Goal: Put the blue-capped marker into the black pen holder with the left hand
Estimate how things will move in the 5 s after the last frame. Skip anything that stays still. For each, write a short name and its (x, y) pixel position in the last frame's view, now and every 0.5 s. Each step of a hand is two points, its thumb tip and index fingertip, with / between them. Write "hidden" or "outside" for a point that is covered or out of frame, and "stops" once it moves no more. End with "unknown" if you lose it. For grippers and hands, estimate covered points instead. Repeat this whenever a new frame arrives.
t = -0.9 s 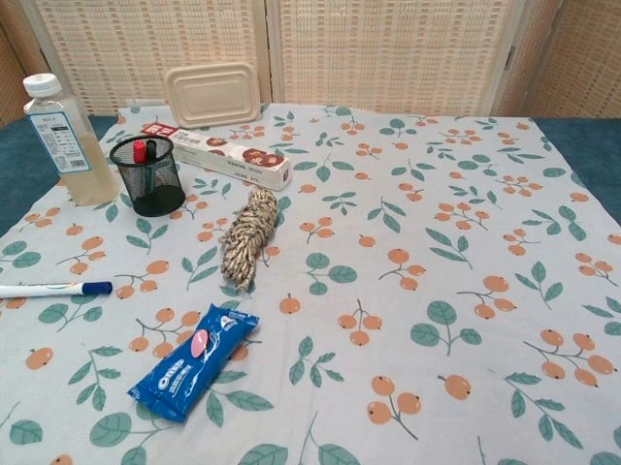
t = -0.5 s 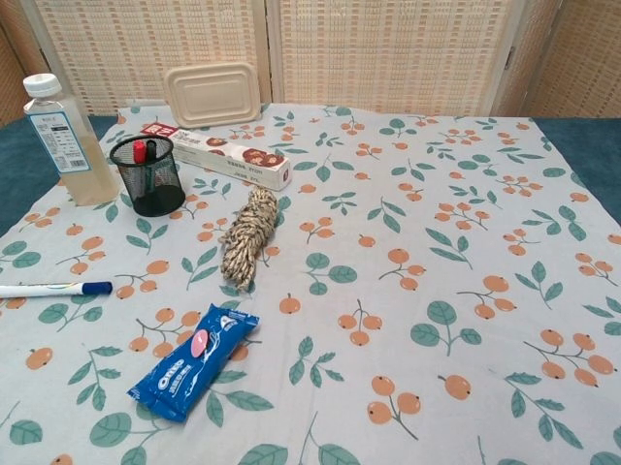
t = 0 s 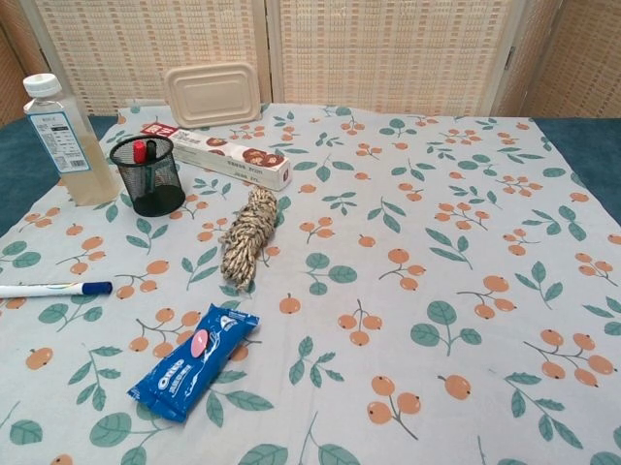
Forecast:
blue-capped white marker: (52, 290) (52, 290) (52, 290) (52, 290) (52, 291) (50, 294) (51, 294) (44, 282) (11, 136) (65, 74) (120, 52)
left robot hand: outside outside (24, 279)/(48, 241) (55, 295)/(74, 260) (72, 304)/(86, 276) (73, 302)/(80, 285) (78, 301)/(82, 285) (72, 286)/(75, 270) (14, 136)/(29, 115) (59, 46)/(75, 34) (112, 8)/(126, 4)

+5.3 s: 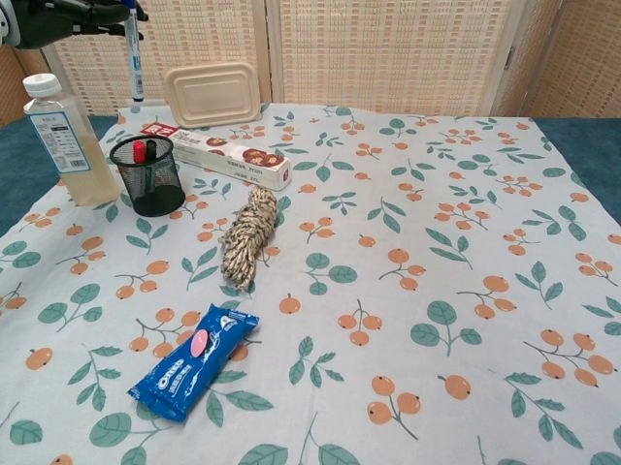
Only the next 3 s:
blue-capped white marker: (133, 47) (141, 89) (138, 131) (145, 166) stops
left robot hand: (126, 14)/(137, 7) (135, 66)/(142, 46) (130, 100)/(143, 78) (133, 111)/(157, 82) (111, 66)/(132, 31) (79, 24)/(99, 0) outside

